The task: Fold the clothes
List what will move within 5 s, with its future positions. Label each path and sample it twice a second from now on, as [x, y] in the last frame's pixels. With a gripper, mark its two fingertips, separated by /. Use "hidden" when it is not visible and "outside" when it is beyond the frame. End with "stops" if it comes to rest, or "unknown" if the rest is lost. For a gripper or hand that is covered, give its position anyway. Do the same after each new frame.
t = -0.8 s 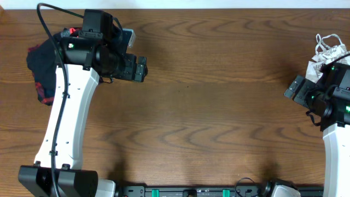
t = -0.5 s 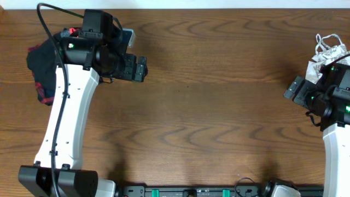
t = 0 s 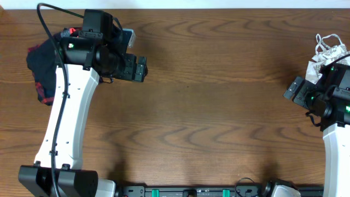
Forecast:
robot's left gripper: [118, 68]/[145, 72] [118, 68]/[145, 72] [118, 68]/[145, 72] [118, 68]/[145, 72] [117, 68]/[145, 72] [110, 55]/[139, 60] [100, 49]/[129, 54] [91, 69]/[121, 72] [87, 105]/[119, 107] [86, 108]/[119, 110] [86, 108]/[119, 110]
robot's right gripper: [289, 86]/[317, 100] [289, 86]/[317, 101] [289, 86]/[317, 101] [289, 86]/[317, 101] [289, 86]/[316, 101] [286, 81]/[313, 95] [264, 75]/[291, 81] [255, 80]/[286, 82] [247, 104]/[278, 104] [247, 105]/[278, 105] [260, 106]/[292, 109]

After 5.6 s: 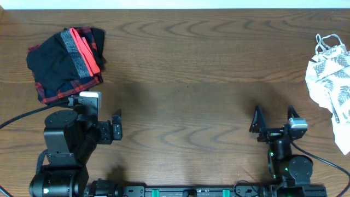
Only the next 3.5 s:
robot's left gripper: [86, 108]/[119, 110] [87, 108]/[119, 110] [87, 108]/[119, 110] [87, 111]/[119, 113] [92, 124]/[123, 125] [94, 109]/[124, 109] stops

